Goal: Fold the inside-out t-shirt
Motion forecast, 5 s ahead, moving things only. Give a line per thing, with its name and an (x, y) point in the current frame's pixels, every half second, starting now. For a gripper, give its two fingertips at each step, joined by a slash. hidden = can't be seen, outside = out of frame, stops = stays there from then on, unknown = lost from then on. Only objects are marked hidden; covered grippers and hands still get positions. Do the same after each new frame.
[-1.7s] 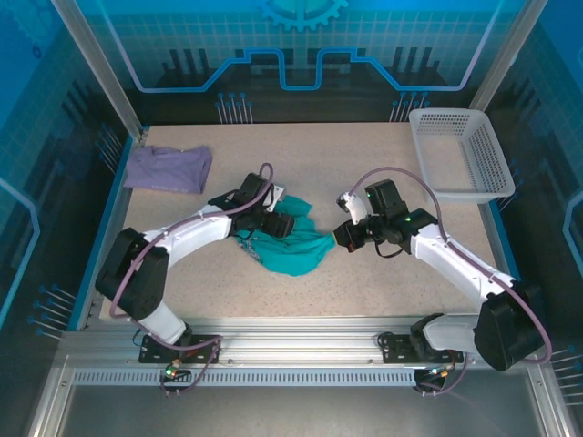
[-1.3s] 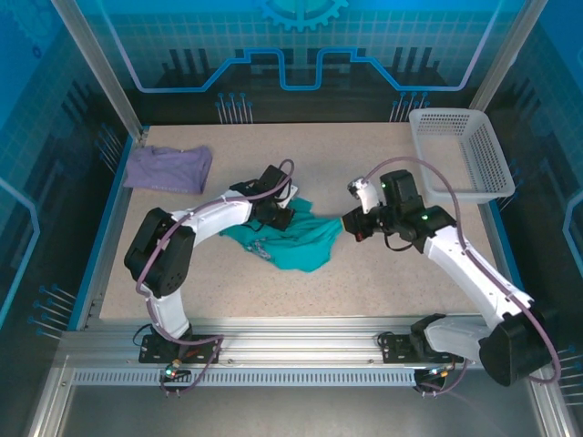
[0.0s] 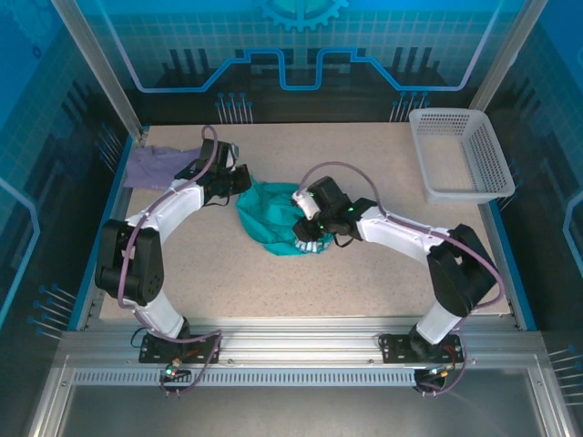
teal t-shirt: (281, 217) (281, 217) (284, 214) (288, 212) (290, 215) (297, 220) (298, 225) (295, 227) (294, 223) (301, 215) (308, 212)
robot's left gripper: (247, 182)/(247, 182) (247, 181)/(247, 181) (246, 181)/(246, 181) (233, 178)/(234, 178) (232, 199)/(251, 195) (287, 217)/(300, 222) (307, 211)/(307, 211) (301, 195)/(302, 195) (299, 182)/(299, 182) (279, 160)/(280, 160) (241, 158)/(241, 158)
robot's right gripper: (297, 230)/(306, 223) (295, 220)/(304, 210) (302, 202)/(302, 202) (312, 184)/(312, 184) (309, 181)/(309, 181) (307, 183)/(307, 183) (308, 181)/(310, 183) (325, 235)/(340, 232) (293, 271)/(310, 263) (339, 214)/(339, 214) (353, 171)/(353, 171)

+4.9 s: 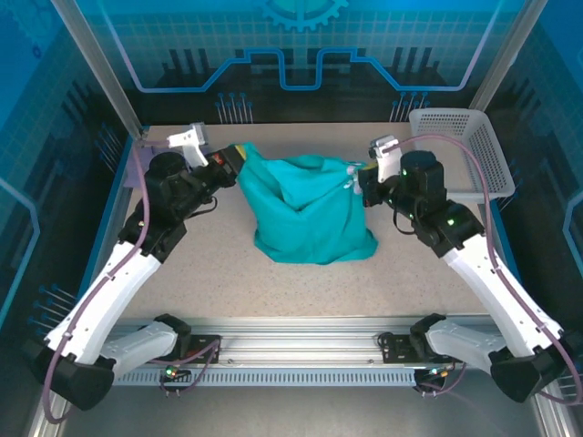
teal t-shirt: (307, 208) (313, 229) (314, 234) (313, 232) (310, 230) (300, 230) (298, 231) (300, 233) (301, 237) (301, 240) (305, 242)
robot's left gripper: (243, 149)/(243, 149) (240, 214)/(246, 212) (263, 227)/(280, 234) (286, 223)/(292, 227) (290, 207)/(290, 207) (283, 202)/(284, 202) (273, 198)/(273, 198) (257, 207)/(266, 205) (264, 231)/(283, 229) (295, 224)/(295, 224) (294, 223)/(294, 223)
robot's right gripper: (361, 170)/(361, 170) (315, 200)/(315, 200) (307, 201)/(307, 201) (307, 201)/(307, 201) (315, 192)/(331, 184) (294, 229)/(305, 224) (328, 215)/(328, 215) (315, 220)/(315, 220) (312, 219)/(312, 219) (315, 220)/(315, 220) (325, 217)/(325, 217)

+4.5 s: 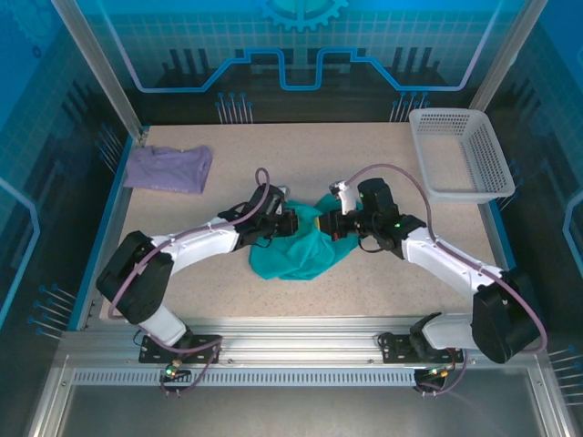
robot's left gripper: (295, 223)/(295, 223) (293, 224)/(293, 224) (293, 226)/(293, 226) (294, 226)/(294, 226) (277, 212)/(280, 212) (263, 217)/(280, 225) (275, 208)/(291, 225) (291, 213)/(296, 237) (307, 221)/(308, 232) (310, 215)/(310, 215) (303, 218)/(303, 218)
robot's right gripper: (317, 220)/(317, 220) (325, 217)/(325, 217) (338, 223)/(347, 217) (312, 234)/(318, 230) (325, 218)/(325, 218) (316, 220)/(316, 220) (321, 230)/(321, 230) (323, 234)/(323, 234) (323, 235)/(323, 235) (334, 231)/(346, 223) (312, 252)/(319, 244)

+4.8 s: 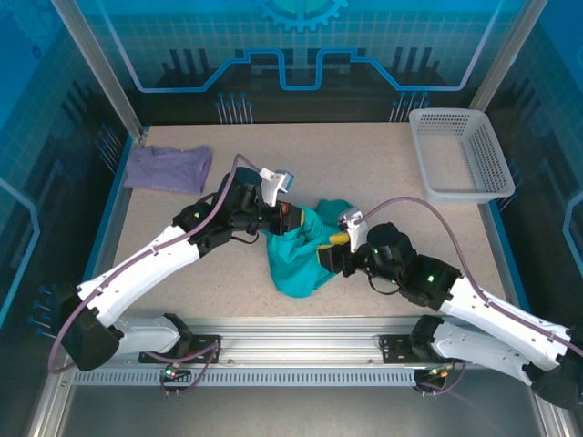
robot's left gripper: (304, 216)/(304, 216) (301, 220)/(301, 220) (304, 224)/(304, 224) (304, 224)/(304, 224) (301, 222)/(305, 223) (271, 219)/(287, 225) (292, 226)/(306, 237) (305, 228)/(305, 228) (296, 228)/(296, 228) (286, 214)/(286, 214) (265, 209)/(277, 214)
robot's right gripper: (319, 247)/(331, 239) (299, 240)/(303, 235) (305, 235)/(309, 230) (308, 232)/(308, 232) (315, 228)/(315, 228) (317, 219)/(317, 219) (309, 208)/(309, 208) (321, 204)/(321, 204) (322, 229)/(331, 219) (313, 230)/(313, 230) (300, 217)/(300, 217)

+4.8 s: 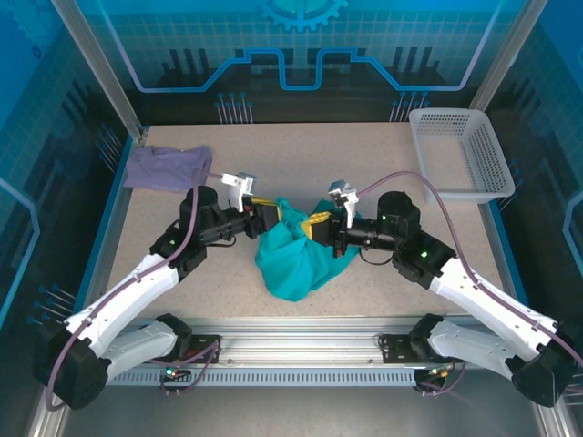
robot's left gripper: (275, 204)/(282, 208) (259, 217)/(274, 221) (277, 227)/(277, 227) (284, 224)/(284, 224) (285, 226)/(285, 226) (285, 233)/(285, 233) (285, 235)/(285, 235) (257, 222)/(271, 230) (283, 243)/(294, 249) (279, 222)/(293, 226) (291, 225)/(291, 225)
robot's right gripper: (304, 224)/(304, 224) (300, 212)/(300, 212) (307, 210)/(307, 210) (322, 211)/(329, 207) (326, 233)/(332, 222) (303, 239)/(312, 217) (300, 227)/(300, 227) (301, 212)/(301, 211) (297, 208)/(297, 208) (297, 206)/(297, 206) (309, 203)/(309, 203)

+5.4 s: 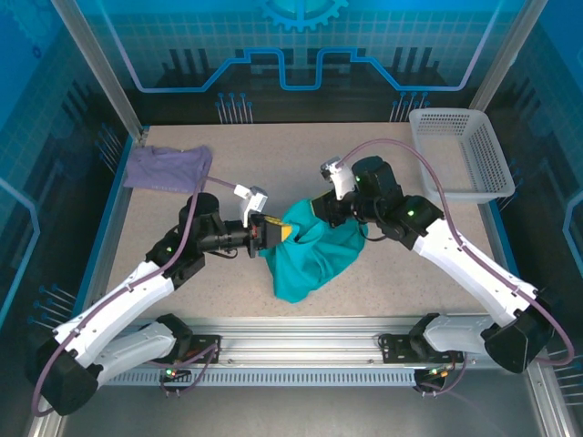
robot's left gripper: (290, 228)/(291, 228) (290, 226)/(290, 226) (290, 225)/(290, 225) (289, 224)/(290, 227) (279, 228)/(288, 240) (278, 229)/(290, 245) (294, 241)/(298, 247) (298, 257)/(305, 269) (282, 240)/(296, 257) (238, 232)/(259, 228) (251, 241)/(265, 237)
robot's right gripper: (313, 203)/(317, 201) (308, 232)/(315, 220) (294, 230)/(296, 225) (298, 231)/(298, 231) (301, 219)/(301, 219) (296, 223)/(296, 223) (301, 224)/(301, 224) (327, 241)/(327, 241) (330, 268)/(337, 266) (330, 223)/(351, 218) (323, 224)/(337, 219)

